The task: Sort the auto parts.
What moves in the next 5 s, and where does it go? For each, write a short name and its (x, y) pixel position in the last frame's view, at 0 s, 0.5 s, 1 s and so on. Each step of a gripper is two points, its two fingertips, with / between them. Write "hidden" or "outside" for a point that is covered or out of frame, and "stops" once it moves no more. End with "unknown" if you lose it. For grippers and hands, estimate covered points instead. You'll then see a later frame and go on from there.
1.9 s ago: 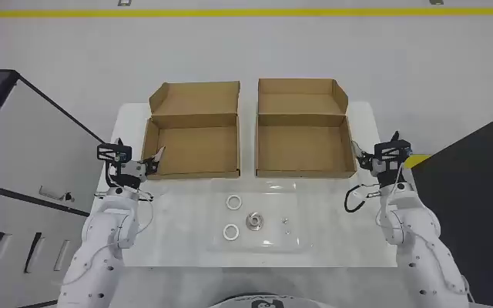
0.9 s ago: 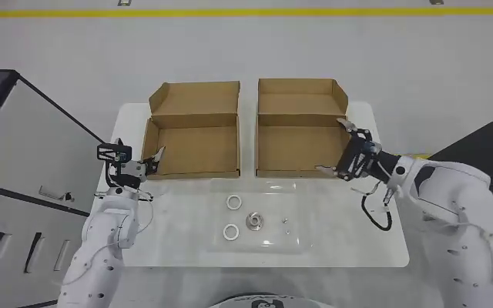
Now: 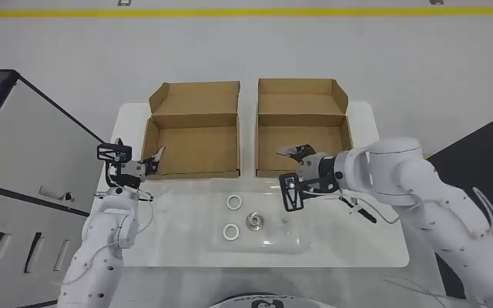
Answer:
robot's right gripper: (290, 199)/(278, 145) (301, 221)/(274, 173) (311, 233)/(277, 189) (302, 232)/(268, 188) (296, 234)/(266, 192) (297, 234)/(271, 196) (294, 229)/(273, 199) (289, 227)/(276, 207) (290, 227)/(278, 209) (288, 225)/(278, 210) (284, 219)/(282, 216)

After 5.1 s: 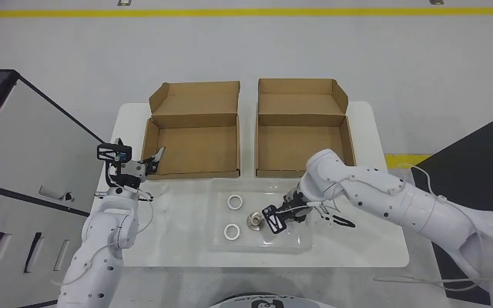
small silver bolt: hidden hidden (278, 205) (279, 194) (279, 192) (278, 194) (278, 194) (285, 193) (296, 189) (308, 186) (319, 182)
robot's right gripper: (283, 218)/(282, 217) (281, 211)/(281, 211) (277, 201)/(277, 201) (279, 188)/(279, 187) (281, 192)/(280, 191) (280, 191)/(279, 190) (280, 191)/(279, 190) (285, 186)/(284, 185) (302, 181)/(301, 179) (302, 181)/(301, 180) (320, 175)/(318, 174)

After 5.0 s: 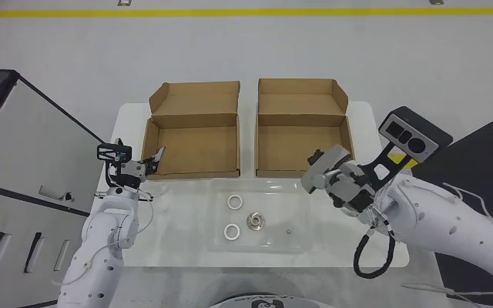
small silver bolt: (319, 182) (304, 178) (288, 173) (298, 171) (347, 172) (327, 168) (288, 168) (354, 197) (412, 214) (396, 204) (331, 191)
robot's right gripper: (320, 175)/(318, 174) (333, 169)/(331, 168) (328, 169)/(326, 168) (276, 167)/(275, 166) (335, 174)/(333, 173) (324, 162)/(322, 161) (277, 161)/(276, 161) (335, 176)/(333, 174) (411, 207)/(408, 206) (385, 197)/(383, 195) (331, 186)/(330, 185)

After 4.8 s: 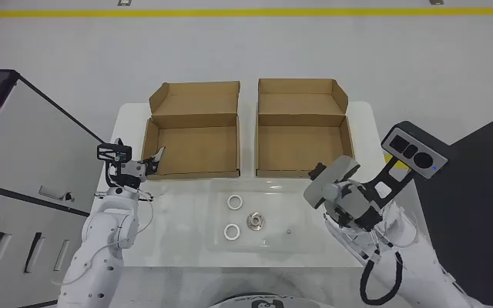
small silver bolt: (330, 192) (332, 190) (333, 189) (323, 155) (328, 125) (335, 118) (322, 121) (316, 128) (320, 138) (324, 145) (323, 151)
robot's right gripper: (332, 189)/(330, 188) (333, 186)/(332, 185) (333, 186)/(332, 185) (325, 157)/(323, 156) (339, 116)/(339, 116) (329, 118)/(329, 117) (319, 116)/(319, 116) (315, 124)/(316, 123) (314, 134)/(314, 133) (323, 141)/(323, 141) (320, 150)/(320, 149)

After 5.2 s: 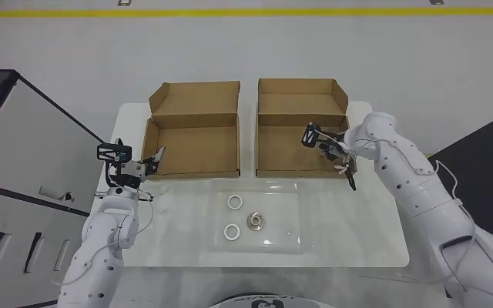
robot's right gripper: (320, 150)/(320, 150) (314, 164)/(324, 137) (308, 166)/(324, 129) (308, 182)/(319, 137) (297, 203)/(299, 149) (292, 223)/(285, 168) (295, 235)/(283, 184) (287, 244)/(273, 192) (285, 250)/(277, 200) (289, 245)/(283, 197) (289, 245)/(285, 212)

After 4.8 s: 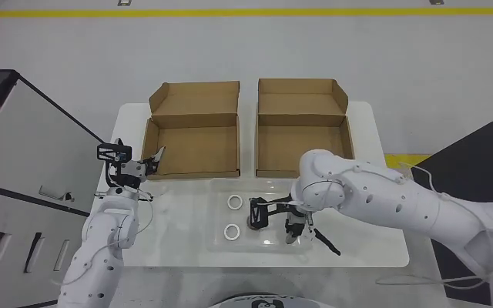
robot's right gripper: (289, 245)/(284, 204) (291, 242)/(287, 212) (289, 240)/(286, 217) (287, 238)/(285, 218) (287, 239)/(285, 220) (287, 240)/(286, 222) (287, 230)/(287, 230) (283, 227)/(282, 227) (282, 229)/(282, 228) (268, 204)/(268, 203) (267, 197)/(267, 196)

